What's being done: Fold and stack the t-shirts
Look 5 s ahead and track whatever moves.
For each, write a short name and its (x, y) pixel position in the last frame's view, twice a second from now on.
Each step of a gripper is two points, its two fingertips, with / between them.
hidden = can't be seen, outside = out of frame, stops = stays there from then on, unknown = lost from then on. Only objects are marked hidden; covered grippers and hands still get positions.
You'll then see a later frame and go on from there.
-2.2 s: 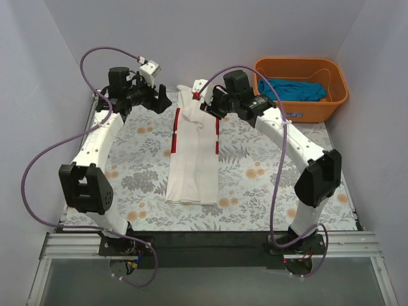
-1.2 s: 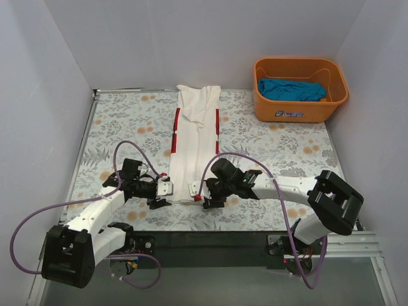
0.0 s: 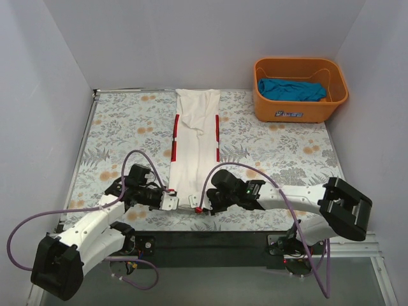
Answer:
white t-shirt with red Coca-Cola print: (194, 150) (197, 138) (197, 129) (197, 125) stops
robot's left gripper: (175, 203)/(175, 204) (180, 169)/(180, 171) (181, 130)/(181, 132) (181, 124)/(181, 125) (180, 125)/(180, 126) (174, 118)/(177, 124) (204, 119)/(208, 123) (202, 139)/(206, 139) stops
robot's right gripper: (205, 206)/(205, 206) (207, 168)/(207, 168) (205, 129)/(205, 129) (206, 127)/(206, 127) (205, 126)/(205, 126) (208, 124)/(210, 111) (220, 130)/(224, 126) (210, 149)/(215, 150) (207, 152)/(212, 154) (208, 150)/(213, 153) (207, 156)/(209, 158)

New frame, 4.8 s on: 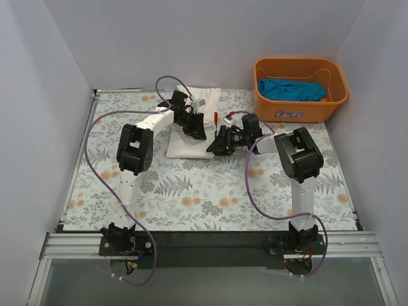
robot's left gripper: (202, 138)/(206, 139) (202, 140)/(206, 140) (200, 133)/(206, 133) (179, 123)/(183, 122) (179, 121)/(183, 120) (174, 125)/(178, 124) (176, 153)/(180, 150) (172, 151)/(176, 150) (167, 146)/(170, 154) (171, 151)/(172, 159) (172, 153)/(172, 154)
robot's right gripper: (206, 150)/(211, 153) (211, 159)/(212, 159) (218, 152)/(218, 152) (203, 130)/(204, 130) (207, 124)/(207, 124) (206, 127)/(207, 126) (197, 159)/(198, 158) (215, 151)/(218, 148) (198, 160)/(200, 149) (204, 166)/(205, 158) (206, 158)/(206, 158)

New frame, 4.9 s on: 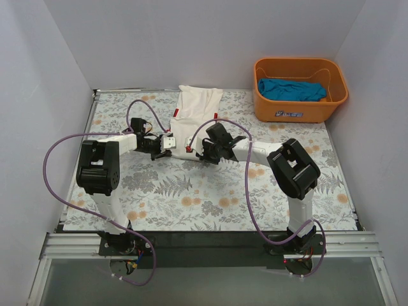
white t-shirt with red Coca-Cola print: (194, 124) (196, 119) (196, 127) (192, 163) (193, 159) (194, 155) (195, 152) (197, 151) (205, 165) (205, 167) (200, 162)
robot's left gripper: (171, 154)/(171, 155) (174, 146)/(174, 147) (173, 148)/(173, 149) (170, 164)/(170, 165) (172, 138)/(172, 140) (177, 127)/(177, 128) (184, 121)/(184, 122) (187, 127)/(188, 128) (188, 151)/(189, 152) (184, 141)/(185, 142) (179, 131)/(182, 134)
robot's right gripper: (205, 159)/(205, 159) (212, 145)/(212, 145) (216, 146)/(216, 146) (218, 168)/(218, 168) (217, 145)/(217, 145) (219, 135)/(219, 135) (223, 133)/(223, 133) (223, 136)/(223, 136) (226, 145)/(226, 145) (223, 141)/(223, 141) (222, 138)/(224, 131)

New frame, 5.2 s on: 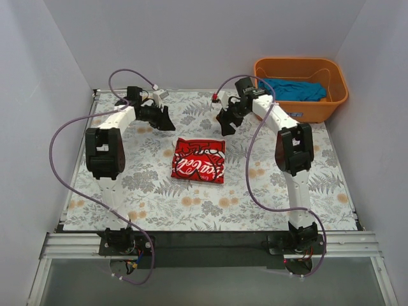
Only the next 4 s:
white t-shirt with red Coca-Cola print: (199, 161) (199, 160) (199, 160) (200, 159) (204, 160) (233, 163) (294, 164) (308, 160) (309, 160)
robot's left gripper: (172, 126)/(176, 129) (186, 157)/(190, 157) (180, 165)/(183, 159) (160, 138)/(167, 133) (147, 134)/(158, 129) (146, 129)/(159, 128) (151, 123)/(162, 123) (150, 121)/(162, 121) (149, 115)/(162, 115)
robot's right gripper: (222, 135)/(227, 124) (204, 166)/(208, 157) (211, 172)/(215, 168) (216, 151)/(226, 140) (191, 164)/(202, 150) (239, 178)/(249, 163) (295, 174)/(303, 160) (305, 169)/(311, 153) (302, 127)/(314, 112)

